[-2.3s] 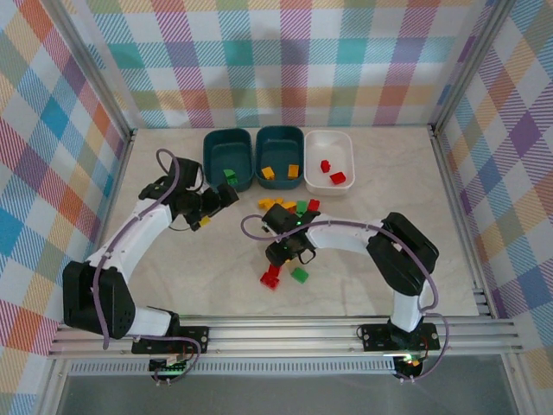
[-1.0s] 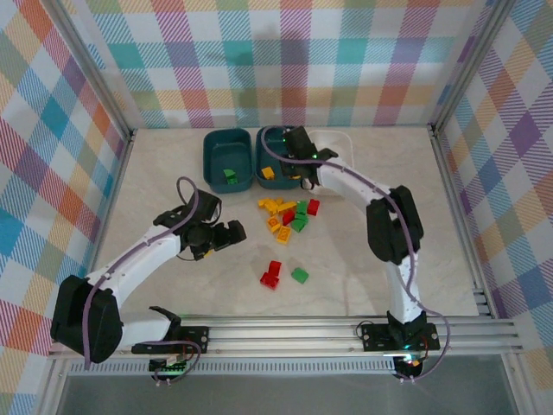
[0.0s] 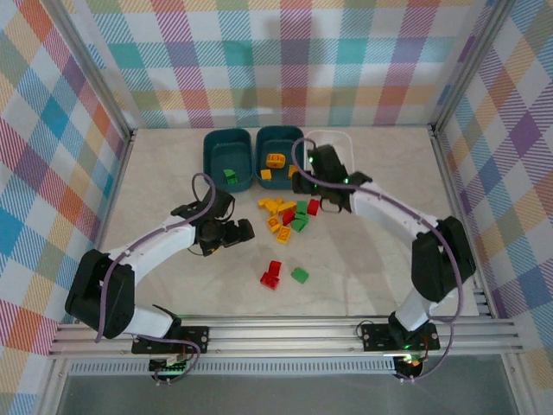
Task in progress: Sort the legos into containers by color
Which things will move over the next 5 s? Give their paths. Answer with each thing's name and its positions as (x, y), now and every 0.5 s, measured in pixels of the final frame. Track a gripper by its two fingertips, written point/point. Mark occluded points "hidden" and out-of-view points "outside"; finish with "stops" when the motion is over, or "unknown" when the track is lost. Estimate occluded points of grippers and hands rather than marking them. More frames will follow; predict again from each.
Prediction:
small red brick: (275, 268) (275, 268) (275, 268) hidden hidden hidden hidden hidden (337, 168) stops
robot's left gripper: (220, 247)/(248, 237) (209, 251)/(236, 239) (206, 251)/(234, 238) (204, 254)/(232, 241) (204, 254)/(232, 241) (205, 252)/(233, 240) (214, 256)/(241, 244) (232, 248)/(259, 243) (283, 257)/(307, 271) (289, 267)/(305, 279) (301, 264)/(311, 272)
robot's right gripper: (297, 181)/(316, 180) (266, 260)/(288, 254) (265, 263)/(284, 261) (267, 265)/(278, 264) (263, 258)/(274, 256) (282, 226)/(292, 225) (319, 163)/(328, 165) (320, 155)/(337, 158) (335, 202)/(354, 208) (340, 211)/(359, 217) (340, 211)/(359, 218)

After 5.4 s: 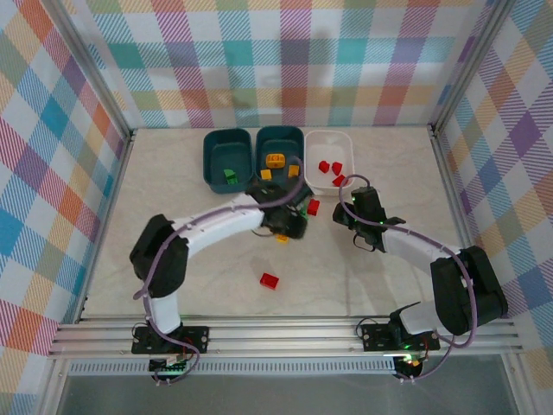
green brick: hidden (238, 166) (239, 174) (240, 180) stops
wide red brick: (270, 281) (270, 281) (270, 281) (270, 281) (270, 281) (270, 281) hidden (336, 166) (331, 182) stops
robot's left gripper: (286, 228)/(297, 231) (229, 165)/(239, 160) (228, 167)/(245, 159) (205, 181)/(231, 165) (196, 256)/(219, 237) (197, 255)/(221, 236) (204, 253)/(227, 234) (221, 254)/(247, 241) (241, 239)/(268, 233) (258, 225)/(280, 214) (271, 227)/(283, 220)
robot's right gripper: (340, 211)/(359, 218) (340, 210)/(358, 218) (339, 210)/(358, 218) (322, 214)/(341, 216) (260, 271)/(275, 256) (264, 288)/(272, 278) (285, 214)/(293, 210) (325, 155)/(334, 156) (327, 160)/(346, 162) (330, 222)/(348, 223) (330, 209)/(349, 212)

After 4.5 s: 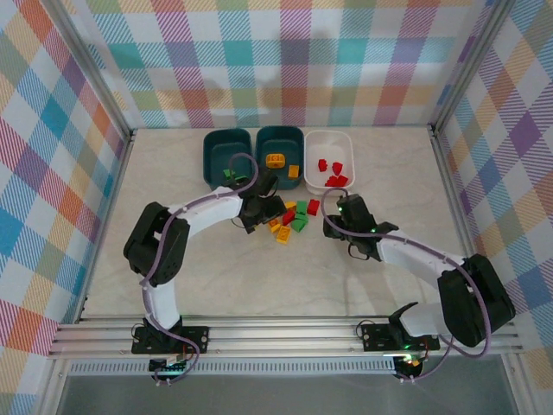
yellow brick: (274, 224) (276, 225) (278, 214) (280, 194) (281, 175) hidden hidden (284, 166) stops
yellow brick: hidden hidden hidden hidden (271, 207) (271, 207) (271, 207) (271, 209) (273, 193) (275, 172) (276, 174)
robot's left gripper: (259, 226)/(280, 214) (272, 227)/(283, 220) (268, 223)/(275, 219) (261, 162)/(269, 158) (270, 163)/(285, 160) (264, 186)/(286, 183) (259, 208)/(279, 203) (264, 207)/(276, 202) (266, 209)/(274, 206) (273, 150)/(280, 146) (272, 163)/(292, 155)
robot's right gripper: (330, 222)/(349, 223) (331, 209)/(349, 212) (330, 209)/(349, 211) (336, 210)/(356, 214) (356, 211)/(377, 220) (350, 211)/(371, 219) (342, 212)/(362, 220) stops

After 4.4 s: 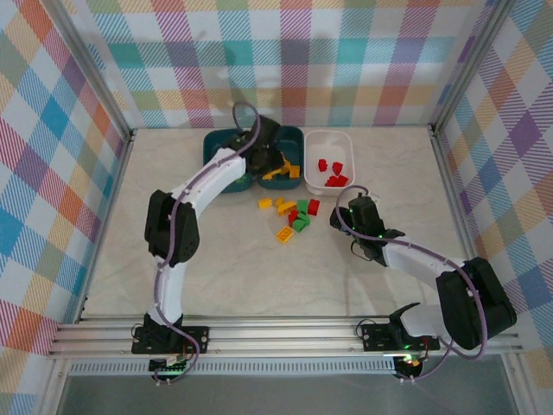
yellow brick: (264, 203) (264, 203) (264, 203) (264, 203) hidden hidden hidden hidden (263, 204) (262, 203) (267, 186)
robot's left gripper: (269, 167)/(276, 164) (276, 161)/(286, 157) (256, 177)/(279, 170) (259, 201)/(279, 198) (255, 204)/(274, 201) (258, 207)/(269, 205) (257, 210)/(269, 208) (251, 202)/(269, 202) (258, 196)/(268, 196) (261, 200)/(266, 200) (269, 154)/(274, 154)

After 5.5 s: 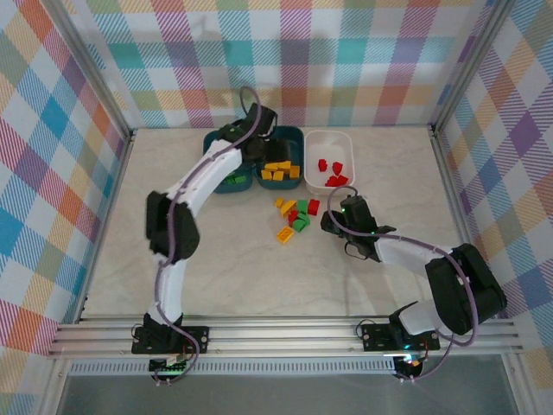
wide yellow brick: (285, 234) hidden hidden hidden hidden hidden hidden (273, 175) stops
robot's left gripper: (261, 157)/(284, 155) (266, 237)/(287, 246) (276, 236)/(292, 245) (279, 236)/(286, 240) (256, 161)/(264, 162) (269, 169)/(286, 170) (289, 208)/(311, 216) (293, 220)/(314, 227) (297, 221)/(317, 228) (309, 231)/(329, 239) (307, 224)/(324, 231)
robot's right gripper: (327, 218)/(348, 224) (331, 210)/(352, 217) (331, 212)/(352, 219) (330, 214)/(351, 221) (329, 217)/(350, 223) (316, 211)/(336, 215) (330, 209)/(351, 217) (336, 210)/(358, 219) (337, 210)/(358, 219) (340, 210)/(362, 219) (359, 210)/(381, 223)

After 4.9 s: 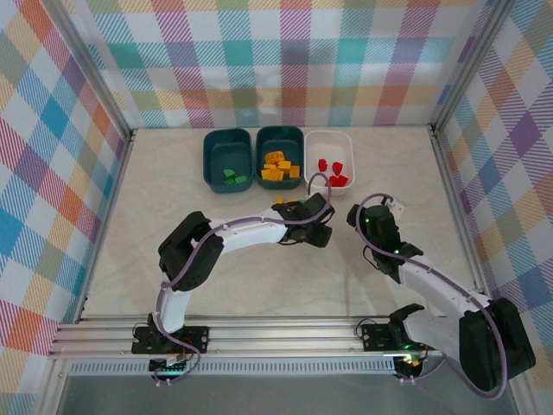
square red brick: hidden hidden hidden hidden hidden hidden (313, 207) (313, 207) (313, 207) (313, 207) (322, 214)
robot's left gripper: (304, 227)/(322, 235) (306, 223)/(322, 230) (307, 226)/(320, 232) (305, 229)/(321, 236) (308, 230)/(321, 235) (308, 224)/(319, 228) (234, 158)/(243, 156) (223, 170)/(239, 165) (210, 184)/(232, 172) (214, 225)/(235, 212) (221, 221)/(242, 209)
robot's right gripper: (358, 209)/(379, 222) (359, 210)/(380, 223) (357, 211)/(378, 223) (356, 211)/(377, 223) (355, 211)/(377, 223) (355, 211)/(376, 223) (352, 213)/(373, 225) (339, 217)/(360, 227) (312, 200)/(333, 208) (313, 203)/(328, 209) (323, 211)/(341, 216)

